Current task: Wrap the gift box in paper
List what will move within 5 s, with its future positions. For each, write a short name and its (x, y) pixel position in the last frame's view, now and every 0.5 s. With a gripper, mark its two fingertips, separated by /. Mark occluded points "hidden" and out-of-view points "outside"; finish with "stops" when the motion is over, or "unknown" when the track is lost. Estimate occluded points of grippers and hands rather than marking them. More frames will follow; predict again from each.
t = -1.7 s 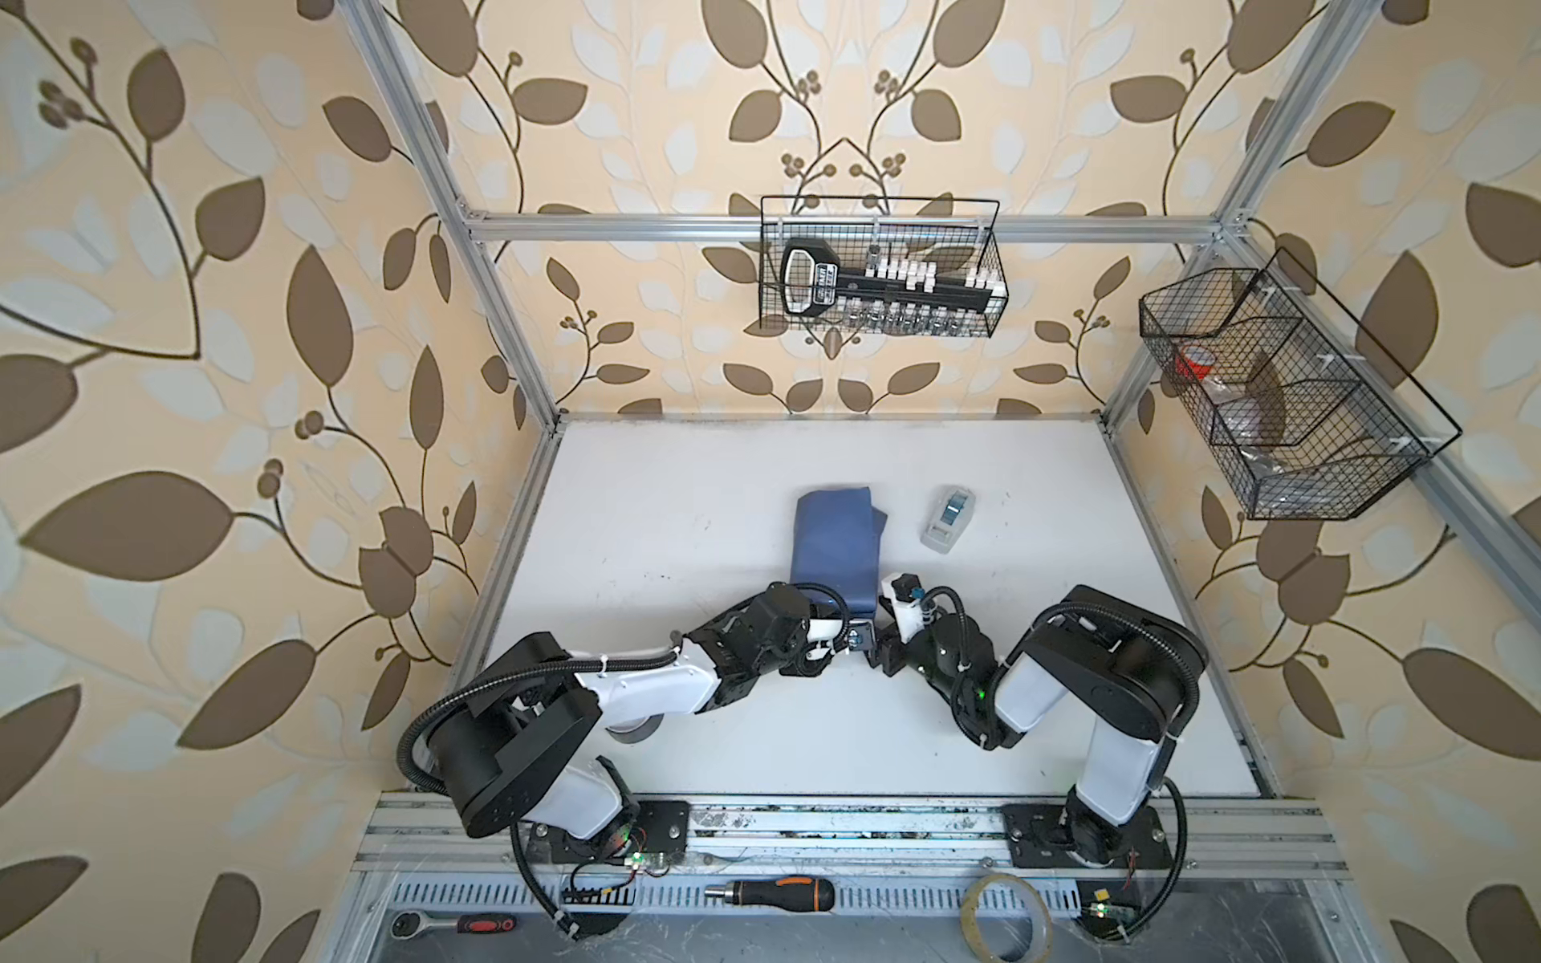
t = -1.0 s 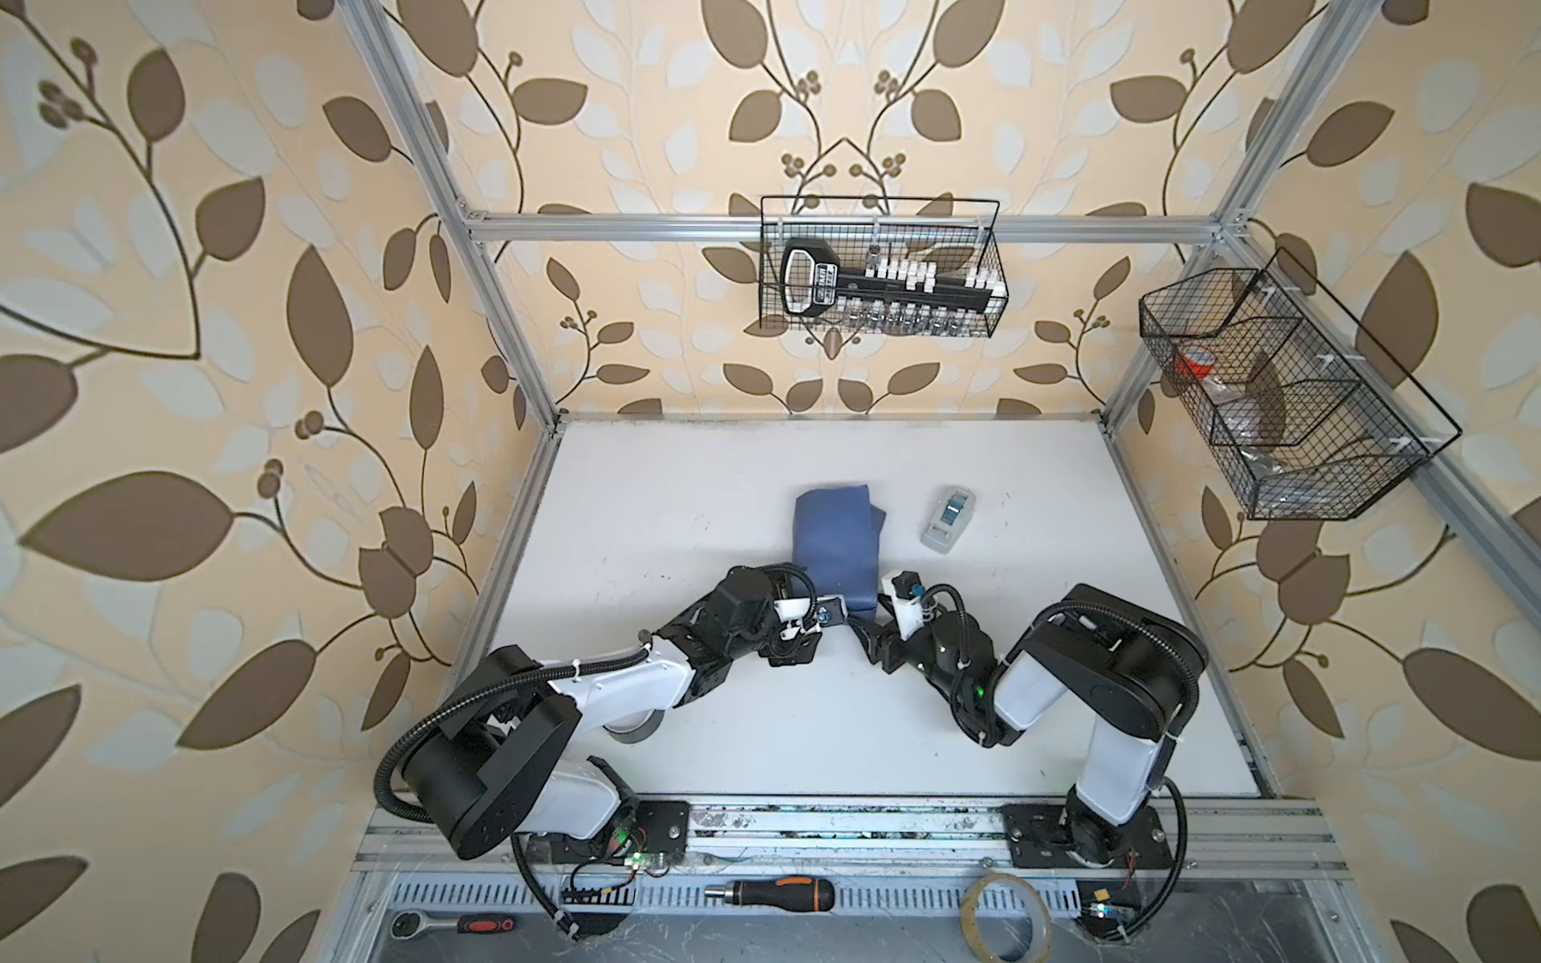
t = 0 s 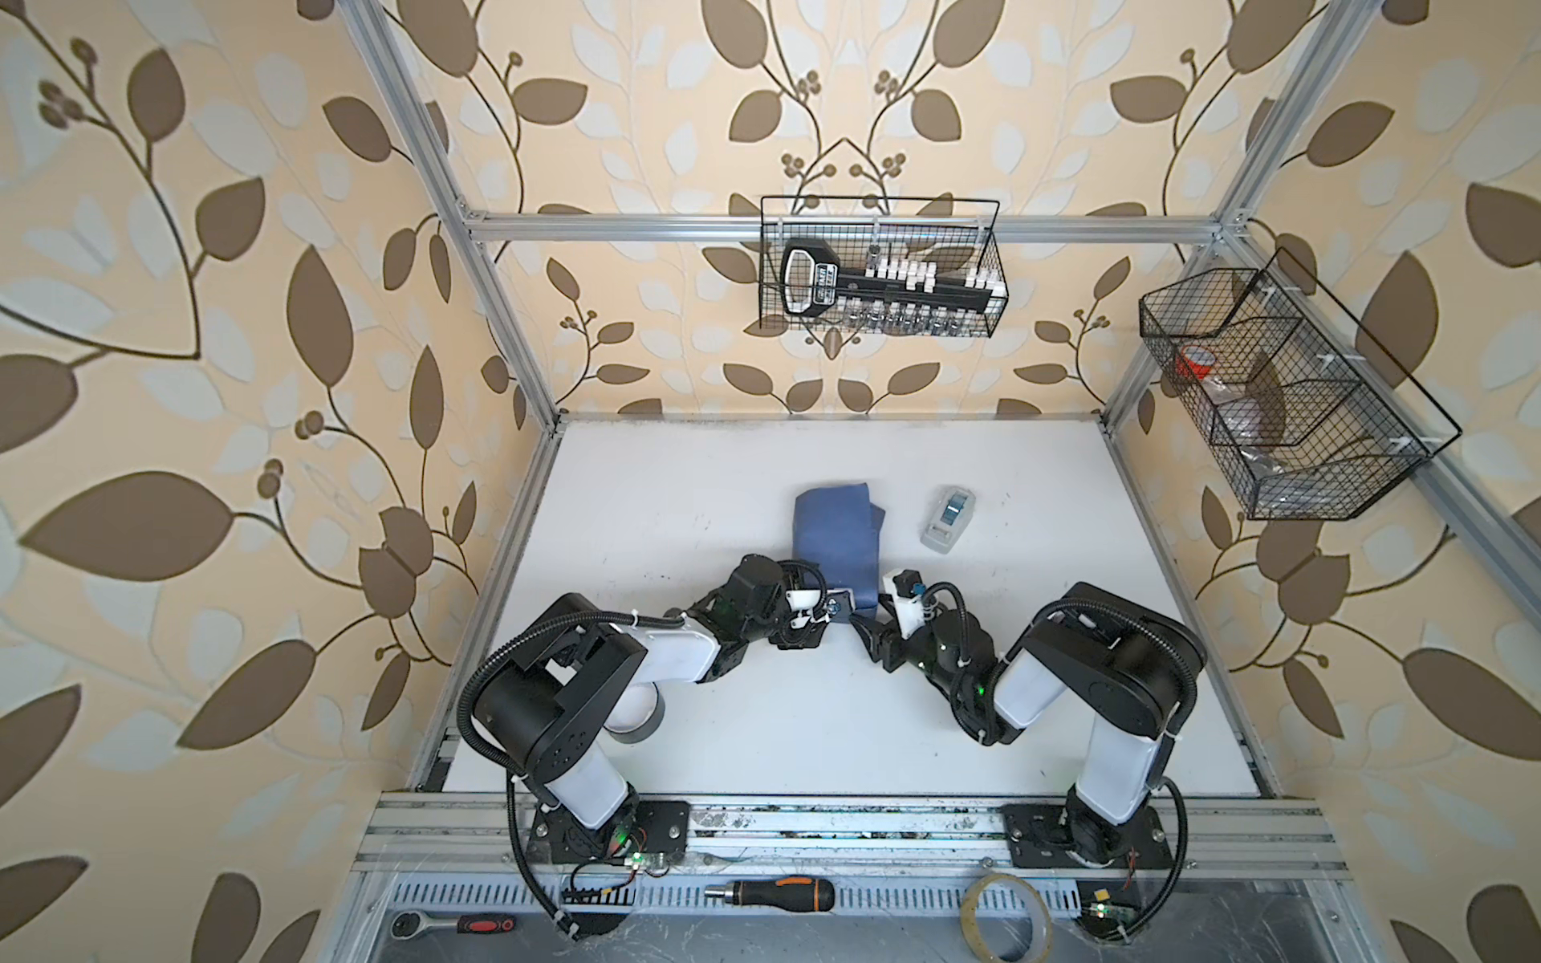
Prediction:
right gripper: (852, 616)/(876, 604) (850, 589)/(866, 584) (849, 561)/(856, 564) (847, 547)/(849, 554) (846, 555)/(848, 562) (849, 560)/(851, 568) (883, 532)/(895, 560) (935, 509)/(940, 526) (944, 515)/(949, 527) stops

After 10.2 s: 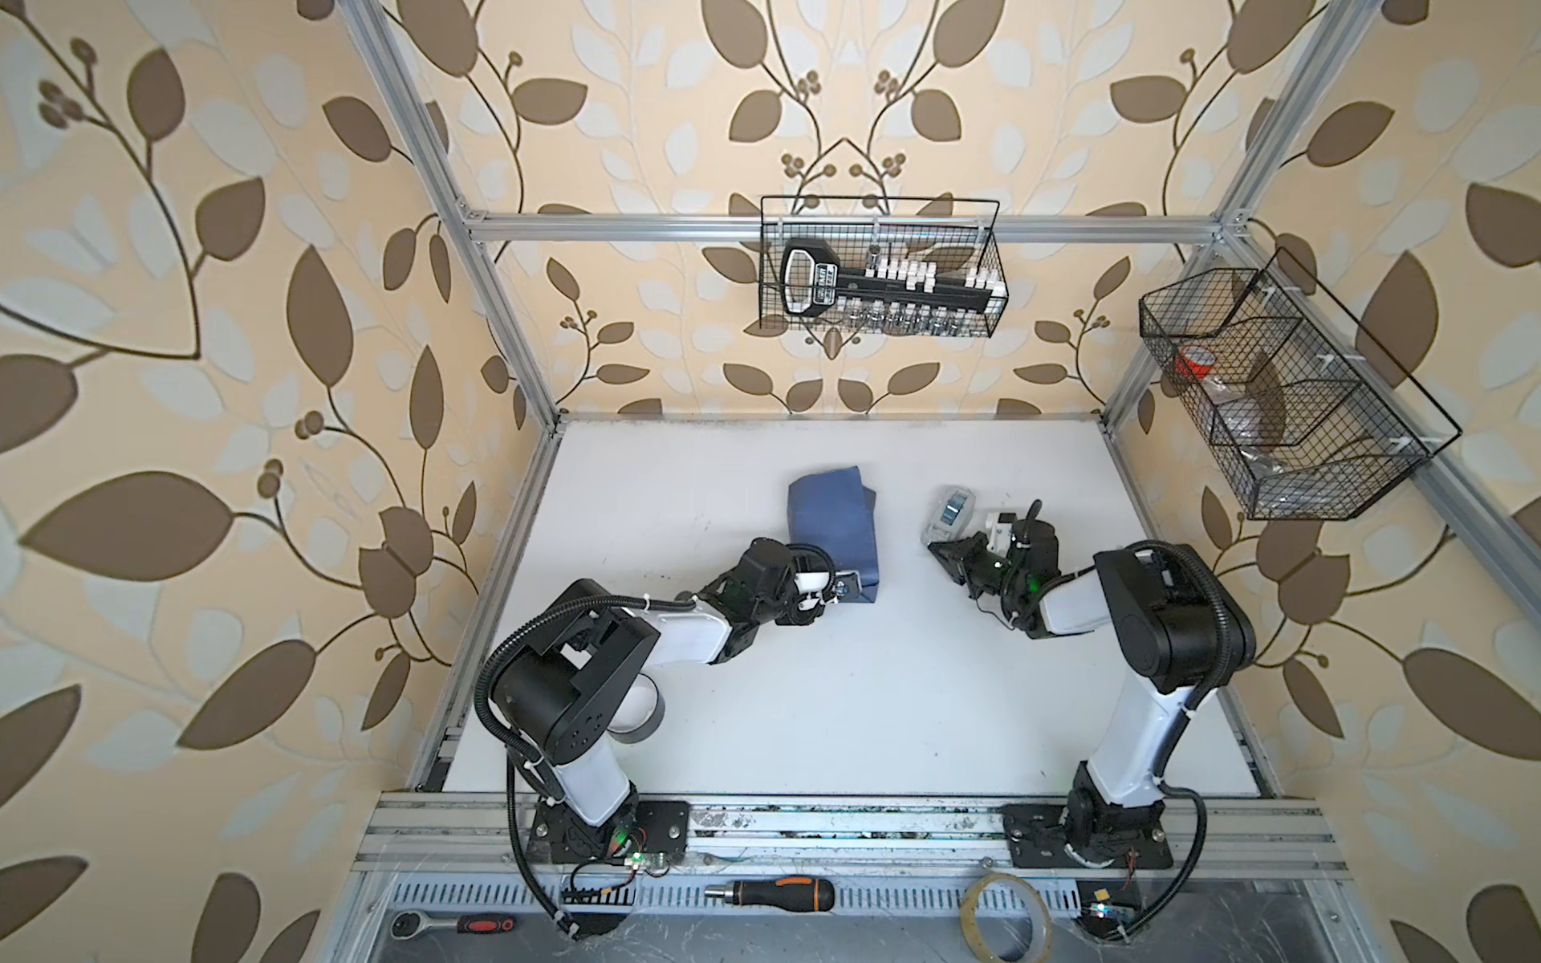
right gripper: (927, 544)/(929, 549) (931, 547)/(933, 552) (929, 556)/(931, 561) (909, 565)/(912, 570) (885, 577)/(888, 582) (861, 589)/(864, 594) (850, 595)/(852, 599) stops

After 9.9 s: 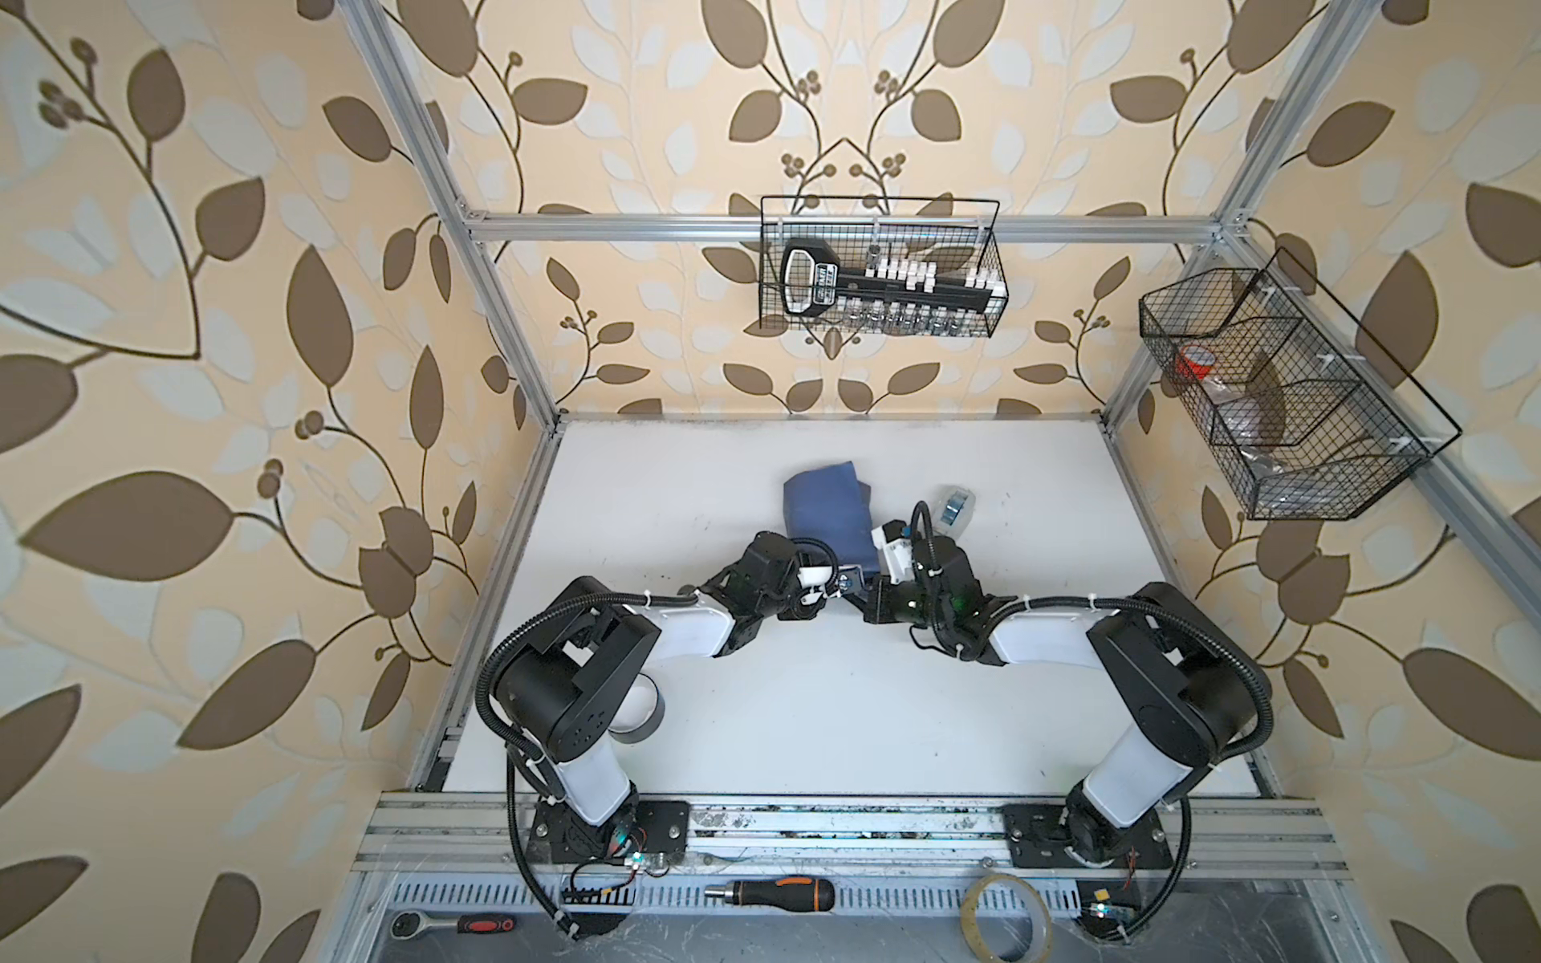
gift box in blue wrapping paper: (831, 532) (831, 532) (831, 532) (831, 532) (831, 532) (831, 532) (831, 532) (831, 532) (833, 543) (836, 573) (836, 585)
left gripper: (836, 590)/(831, 599) (836, 590)/(831, 599) (836, 590)/(831, 599) (836, 590)/(831, 599) (836, 590)/(831, 599) (836, 590)/(831, 599) (818, 581)/(810, 596) (810, 545)/(805, 556) (824, 546)/(822, 554) (829, 569)/(827, 576) (831, 568)/(828, 573)
right gripper: (840, 592)/(843, 597) (845, 592)/(848, 597) (847, 588)/(850, 595) (850, 582)/(853, 589) (854, 565)/(857, 572) (872, 571)/(874, 578) (875, 555)/(879, 564) (858, 539)/(863, 547) (847, 556)/(850, 561) stops

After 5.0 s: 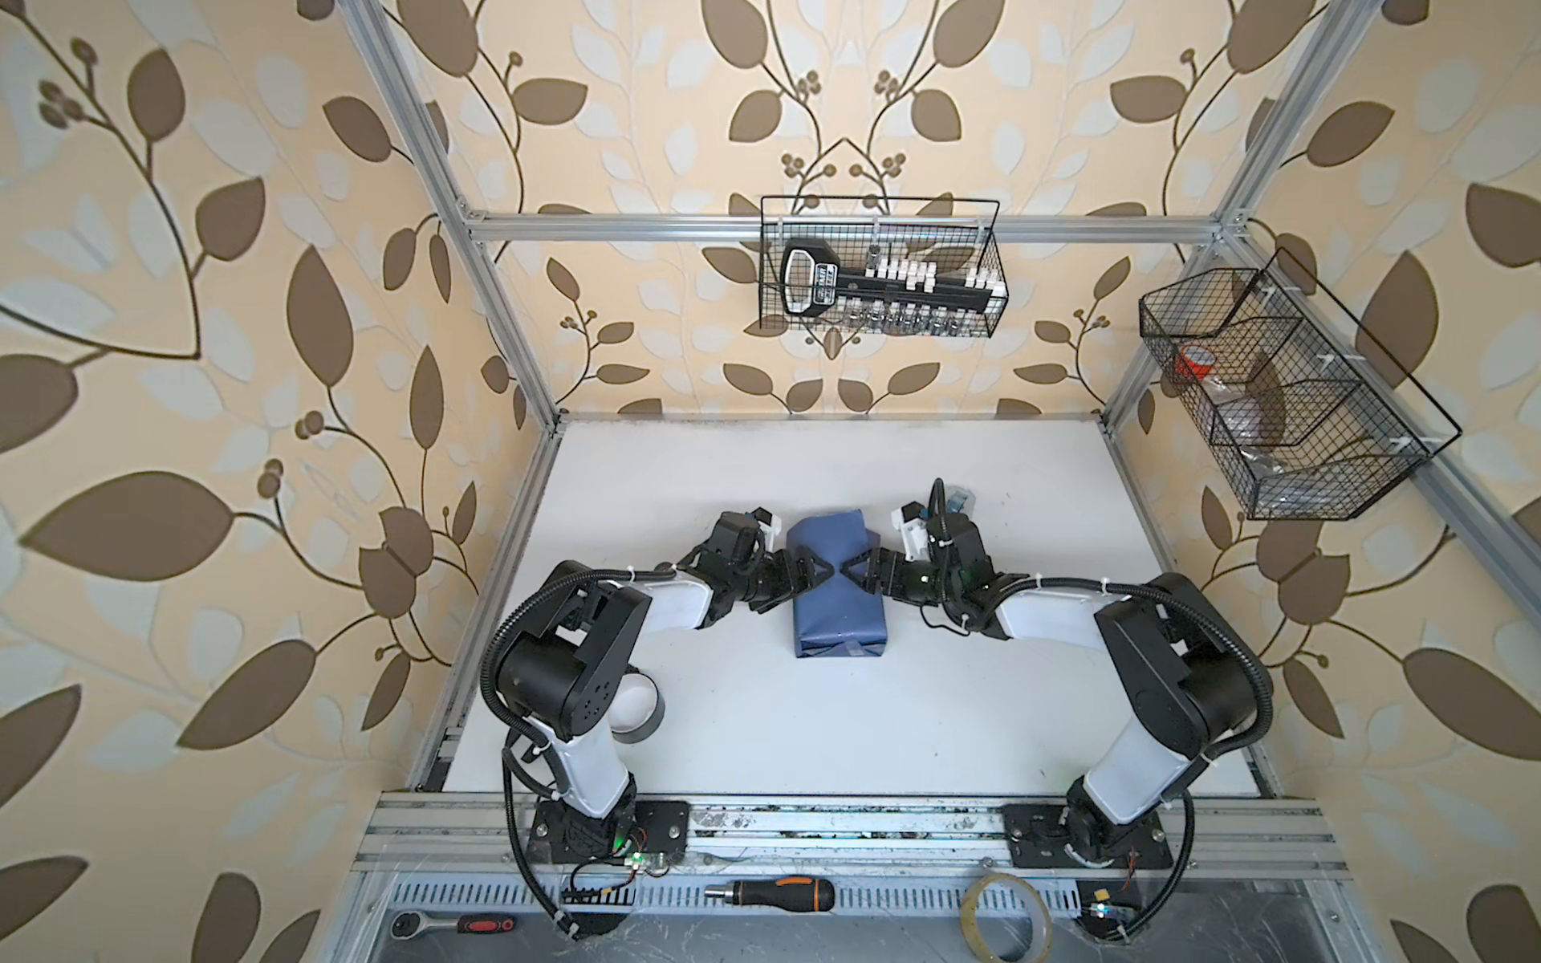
left gripper: (831, 568)/(828, 573) (834, 541)/(832, 547) (834, 535)/(831, 542) (831, 545)/(829, 552) (827, 560)/(824, 567) (834, 586)/(829, 596) (836, 594)/(829, 604) (826, 583)/(822, 595) stops
right gripper: (840, 566)/(843, 571) (847, 540)/(850, 547) (851, 540)/(853, 547) (852, 557)/(855, 565) (849, 565)/(851, 572) (855, 581)/(860, 590) (869, 585)/(874, 599) stops

